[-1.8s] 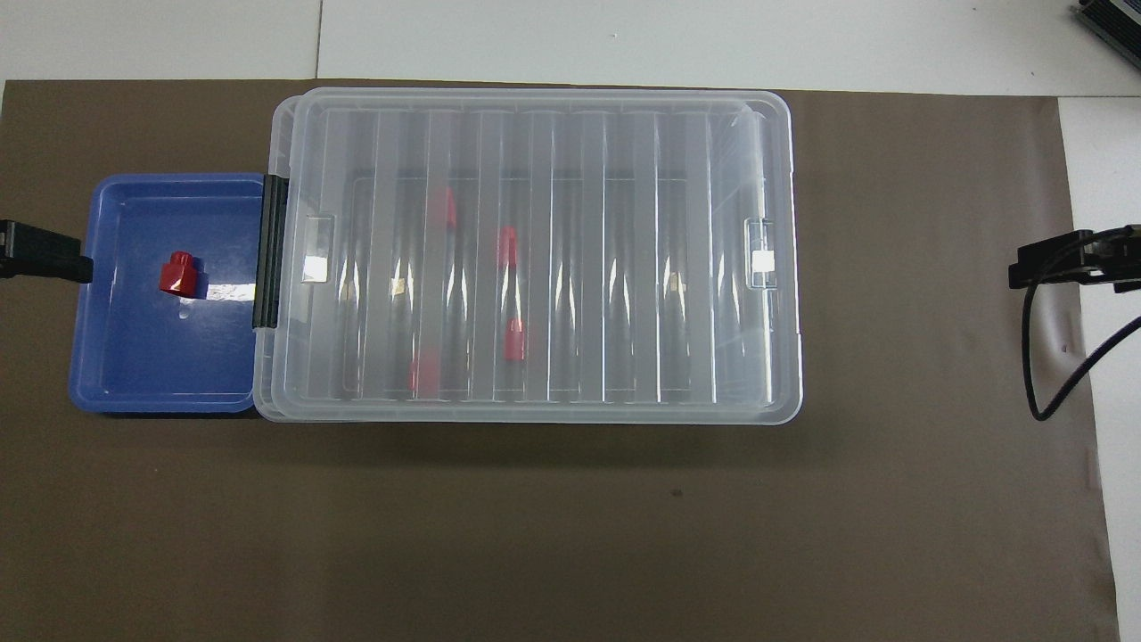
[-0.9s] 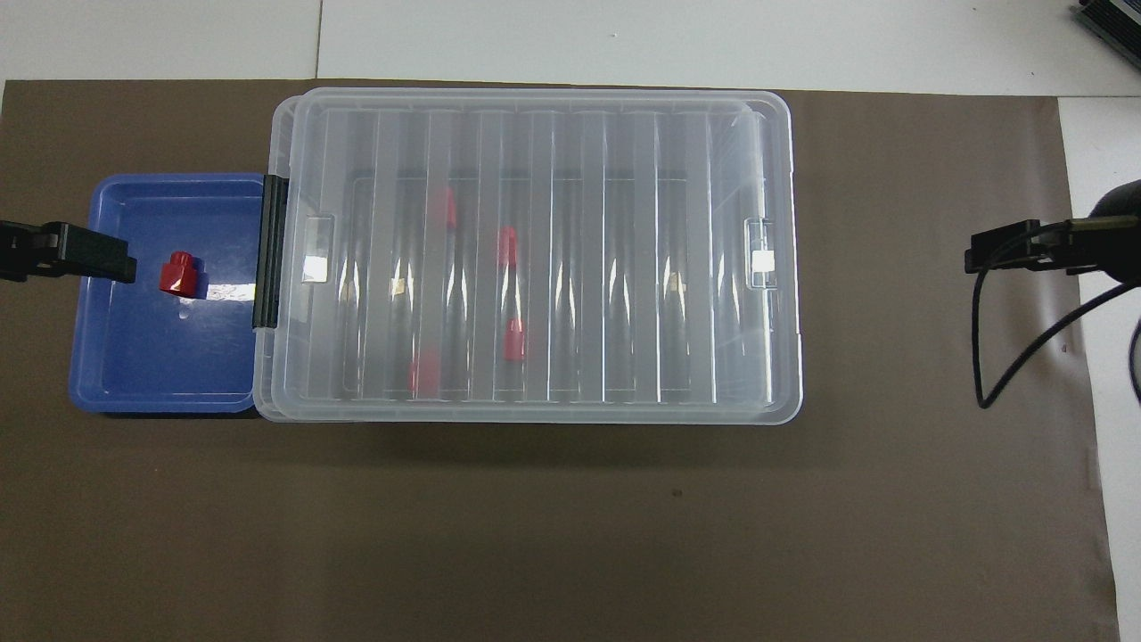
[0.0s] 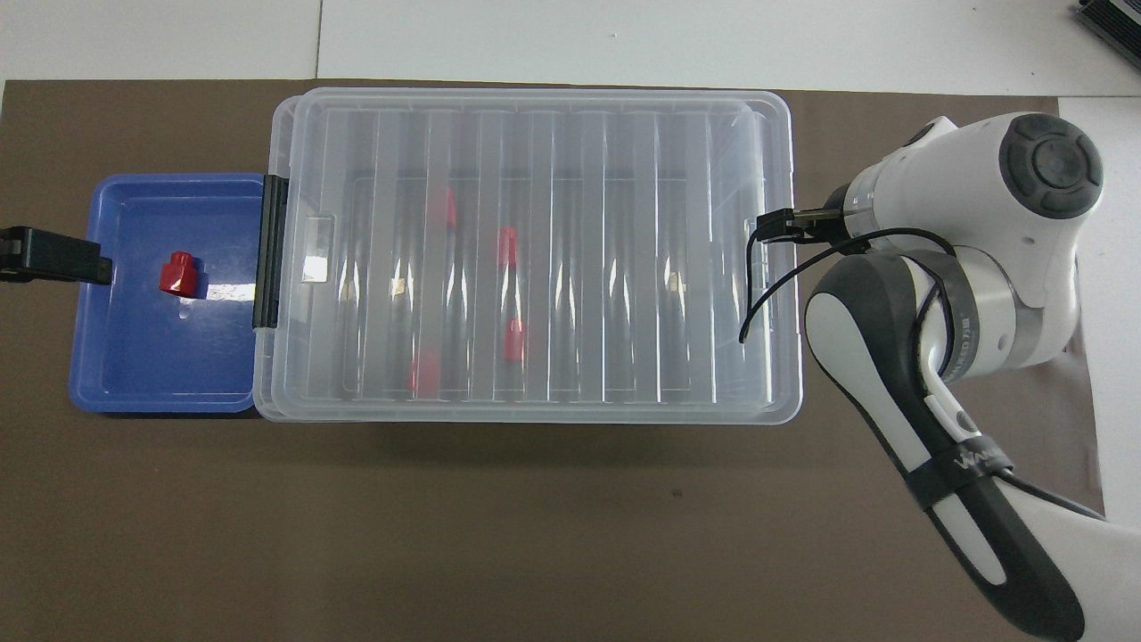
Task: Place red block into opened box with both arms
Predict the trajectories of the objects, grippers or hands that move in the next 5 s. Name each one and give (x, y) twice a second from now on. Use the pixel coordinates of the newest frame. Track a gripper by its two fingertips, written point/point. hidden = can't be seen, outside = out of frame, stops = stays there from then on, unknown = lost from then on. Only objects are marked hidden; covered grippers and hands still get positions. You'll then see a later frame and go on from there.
clear ribbed plastic lid: (538, 255) (577, 253) (622, 253) (650, 256) (675, 257) (697, 257) (709, 257) (717, 257) stops
robot's left gripper: (96, 270)/outside (75, 277)/outside (108, 294)/(1, 295) (126, 288)/(39, 290) (172, 292)/(99, 296) (196, 297)/(130, 298) (209, 295)/(145, 295) (210, 293)/(148, 292) (207, 275)/(145, 274) (206, 272)/(162, 271) (195, 269)/(171, 269)
robot's right gripper: (839, 235)/(769, 234) (881, 228)/(811, 224) (923, 225)/(852, 220) (960, 230)/(887, 227) (984, 238)/(908, 236) (1010, 244)/(931, 242) (1031, 249)/(951, 246) (1035, 249)/(955, 246) (1050, 249)/(968, 248) (1073, 255)/(985, 250) outside/(1054, 287)

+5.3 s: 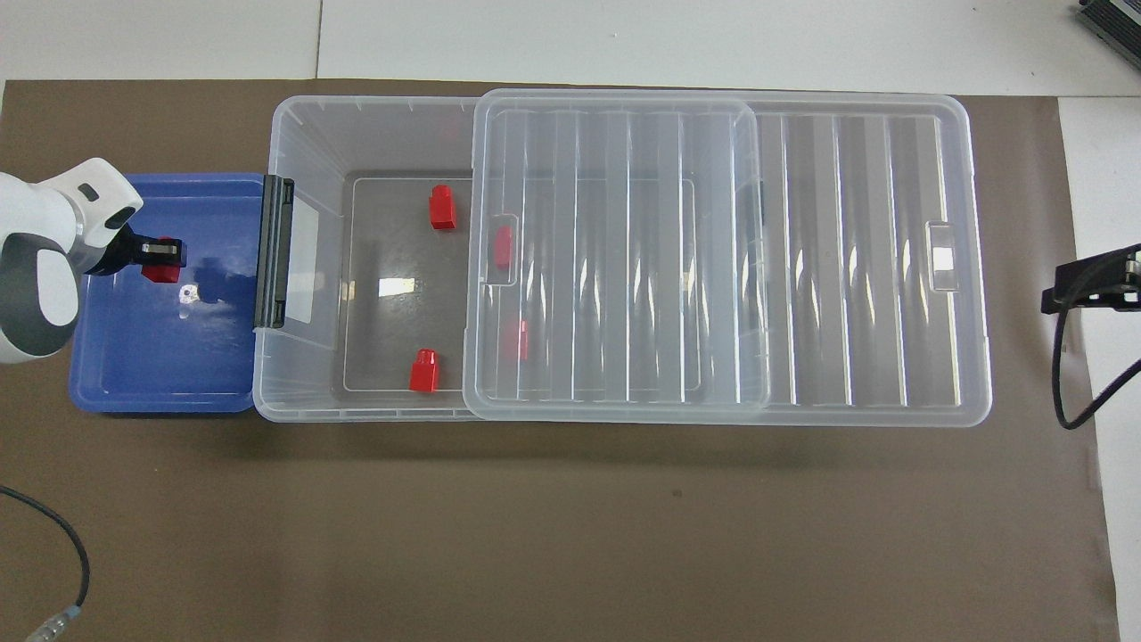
red block: (162, 260) (141, 239) (183, 236) (286, 232) (338, 241) (368, 258) (403, 277) stops
robot's left gripper: (178, 257)/(154, 256) (161, 228)/(136, 232) (203, 221)/(173, 230) (306, 216)/(277, 227) (362, 226)/(335, 234) (387, 255)/(361, 262) (410, 263)/(387, 270) (418, 266)/(396, 273) (420, 270)/(389, 279) (431, 260)/(372, 277) (416, 243)/(353, 262)
robot's right gripper: outside/(1049, 303) (1120, 320)/(1022, 304) (1096, 317)/(998, 305) (1096, 317)/(998, 305) (1097, 317)/(999, 304) (1099, 318)/(1001, 304) (1100, 318)/(1002, 304) (1101, 318)/(1003, 305) (1102, 319)/(1004, 305) (1099, 319)/(1004, 305) (1046, 320)/(1028, 318)

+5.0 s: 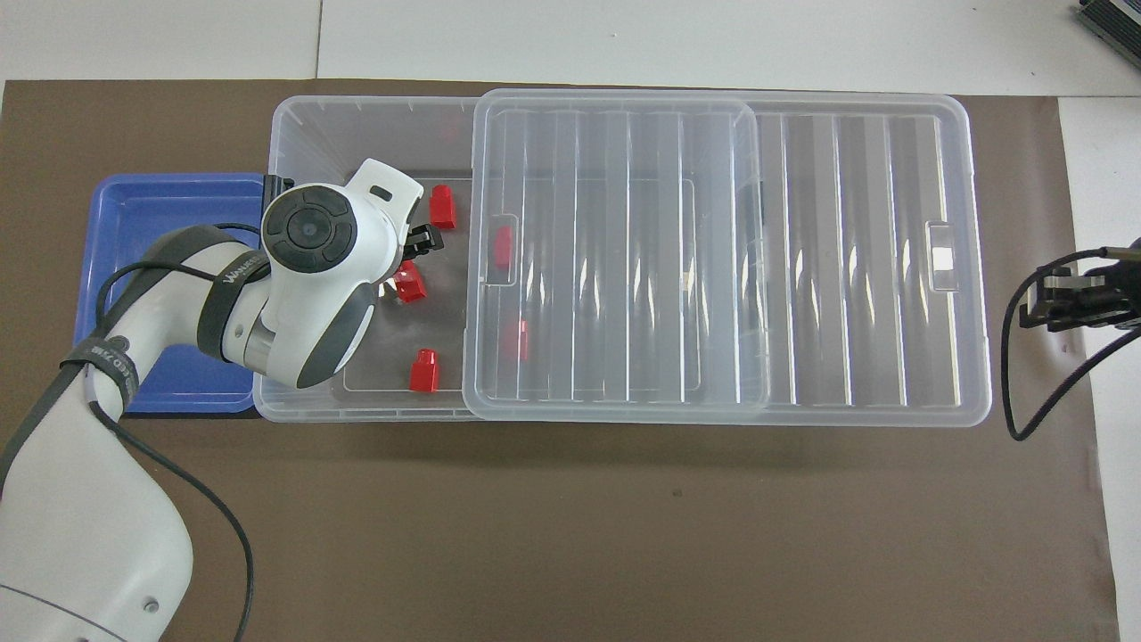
clear ribbed plastic lid: (726, 257) (726, 257) (726, 257) (724, 257) (704, 257) (660, 257) (608, 255) (569, 255) (554, 255) stops
robot's left gripper: (417, 243)/(354, 263) (381, 249)/(308, 272) (307, 270)/(217, 286) (170, 296)/(69, 300) (141, 320)/(44, 320) (145, 320)/(48, 318) (146, 327)/(51, 327) (126, 323)/(28, 324) (127, 321)/(29, 322) (126, 318)/(28, 319) (117, 301)/(17, 302)
robot's right gripper: (1048, 320)/(1027, 317) (1077, 302)/(1076, 302) (1063, 252)/(1062, 252) (998, 231)/(997, 231) (955, 227)/(954, 228) (908, 229)/(907, 229) (859, 235)/(858, 235) (821, 239)/(820, 239) (809, 242)/(808, 242) (805, 243)/(805, 243) (790, 248)/(790, 248)

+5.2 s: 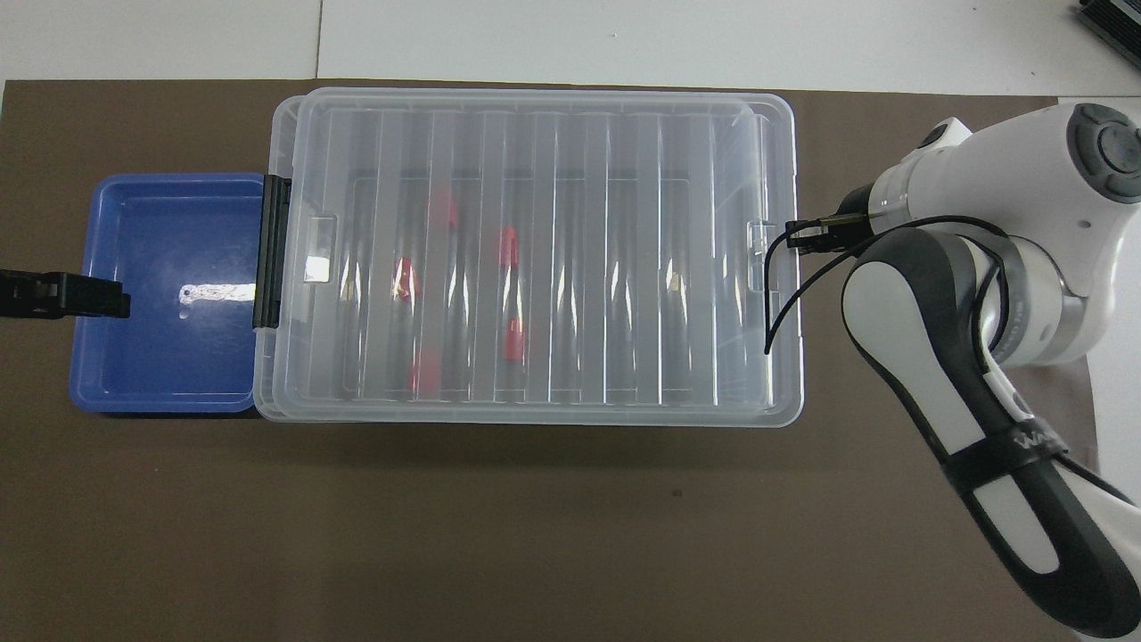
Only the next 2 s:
robot's right gripper: (785, 255)/(785, 255) (832, 249)/(811, 250) (981, 247)/(901, 249) (1096, 312)/(997, 305) (1093, 313)/(994, 306)

